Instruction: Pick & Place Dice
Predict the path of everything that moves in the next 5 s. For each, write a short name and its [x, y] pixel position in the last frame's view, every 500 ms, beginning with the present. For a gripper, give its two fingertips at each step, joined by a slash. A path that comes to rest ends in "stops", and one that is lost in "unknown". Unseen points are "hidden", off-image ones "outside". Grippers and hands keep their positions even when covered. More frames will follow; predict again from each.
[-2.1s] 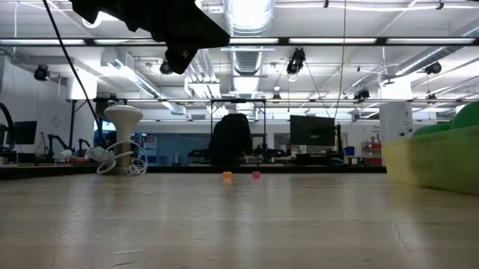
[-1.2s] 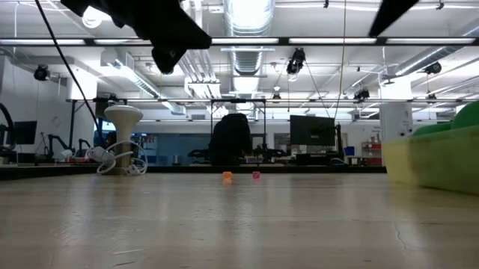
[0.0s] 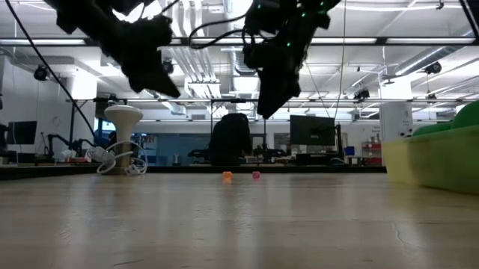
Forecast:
red die: [256, 175] [256, 175] [256, 175] [256, 175] [256, 175] [256, 175] [256, 175] [257, 176] [257, 176] [258, 159] [283, 124]
robot's left gripper: [180, 94]/[180, 94] [184, 97]/[183, 96] [200, 65]/[200, 64] [202, 76]/[202, 75] [202, 76]/[202, 75] [202, 76]/[202, 75] [202, 76]/[202, 75] [202, 76]/[202, 75] [202, 77]/[202, 75] [200, 79]/[200, 78] [199, 81]/[199, 79]
robot's right gripper: [261, 111]/[266, 115] [248, 144]/[251, 146] [255, 154]/[257, 154] [253, 157]/[255, 157] [253, 165]/[255, 165] [254, 170]/[256, 171] [255, 176]/[257, 175] [255, 176]/[256, 176] [256, 177]/[257, 177] [255, 164]/[256, 164] [277, 123]/[277, 124]

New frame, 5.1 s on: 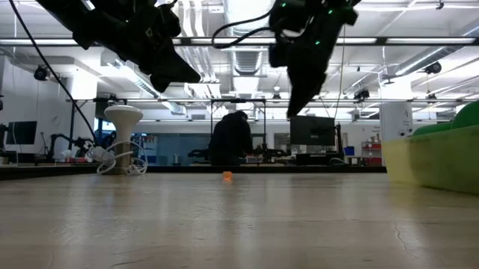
red die: [290, 116] [358, 96] [415, 126] hidden hidden hidden hidden hidden hidden hidden hidden
robot's right gripper: [288, 117]/[288, 117] [356, 95]/[356, 95] [416, 124]/[416, 124] [427, 139]/[427, 139] [425, 138]/[425, 138] [423, 138]/[423, 137] [421, 136]/[422, 135] [421, 133]/[425, 135] [426, 132]/[432, 134] [425, 131]/[434, 133] [420, 129]/[430, 133]

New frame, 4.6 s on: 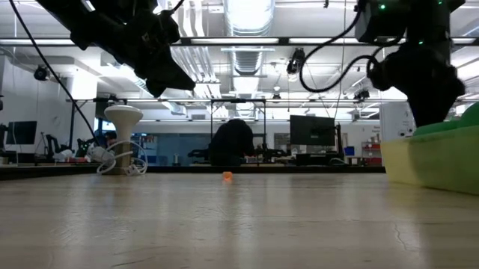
robot's left gripper: [194, 88]/[194, 87] [194, 88]/[194, 87] [194, 88]/[194, 87] [196, 84]/[196, 82] [194, 106]/[195, 105] [219, 138]/[220, 137] [208, 152]/[209, 151] [211, 164]/[212, 163] [215, 166]/[217, 165] [218, 173]/[220, 172] [232, 172]/[234, 171]
robot's right gripper: [425, 131]/[434, 134] [420, 128]/[428, 133] [410, 108]/[418, 112] [313, 80]/[311, 82] [301, 91]/[301, 92] [312, 82]/[313, 85] [313, 89]/[313, 90] stops

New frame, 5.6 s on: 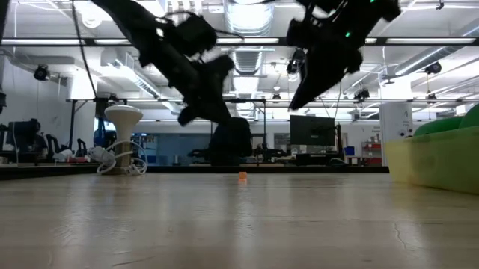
orange die: [242, 176] [242, 176] [242, 176] [242, 176] [242, 176] [243, 175] [258, 161] [290, 132] [362, 115] hidden hidden
robot's left gripper: [233, 130]/[234, 129] [187, 110]/[188, 108] [183, 106]/[184, 105] [183, 106]/[184, 105] [183, 106]/[184, 105] [183, 106]/[184, 105] [183, 106]/[184, 105] [183, 107]/[183, 106] [182, 108]/[182, 107] [190, 100]/[190, 99] [207, 108]/[208, 107]
robot's right gripper: [295, 105]/[293, 106] [250, 130]/[251, 132] [236, 158]/[238, 158] [238, 173]/[240, 171] [241, 176]/[242, 175] [242, 176]/[242, 175] [249, 175]/[249, 175] [286, 134]/[286, 134] [365, 115]/[365, 116] [431, 129]/[431, 129] [435, 135]/[435, 135]

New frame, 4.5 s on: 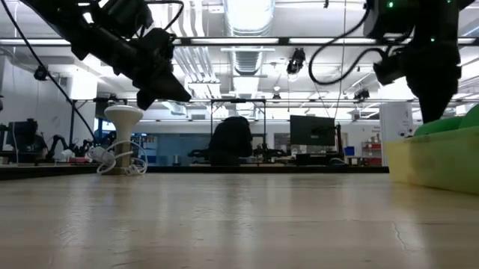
robot's left gripper: [189, 100]/[189, 99] [207, 108]/[208, 107] [206, 110]/[207, 109] [206, 110]/[206, 109] [199, 73]/[199, 72] [145, 14]/[144, 11] [150, 48]/[149, 46] [157, 62]/[156, 60] [160, 73]/[159, 72] [153, 87]/[152, 85] [150, 84]/[149, 83]
robot's right gripper: [427, 127]/[428, 127] [435, 135]/[435, 135] [435, 135]/[436, 136] [425, 130]/[428, 131] [392, 77]/[394, 81] [400, 27]/[394, 38] [396, 19]/[389, 28] [390, 12]/[384, 19] [382, 17]/[377, 24] [378, 42]/[373, 48] [379, 54]/[373, 59]

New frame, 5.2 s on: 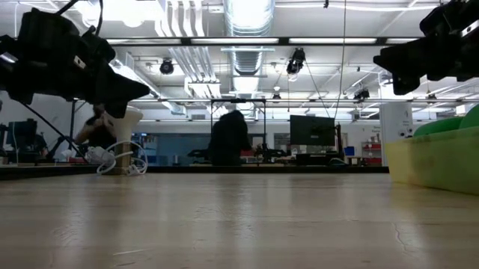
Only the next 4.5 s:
robot's left gripper: [150, 91]/[149, 89] [138, 80]/[137, 78] [131, 77]/[130, 76] [130, 90]/[129, 89] stops
robot's right gripper: [379, 55]/[374, 60] [379, 63]/[374, 68] [379, 64]/[374, 68] [370, 80]/[367, 82] stops

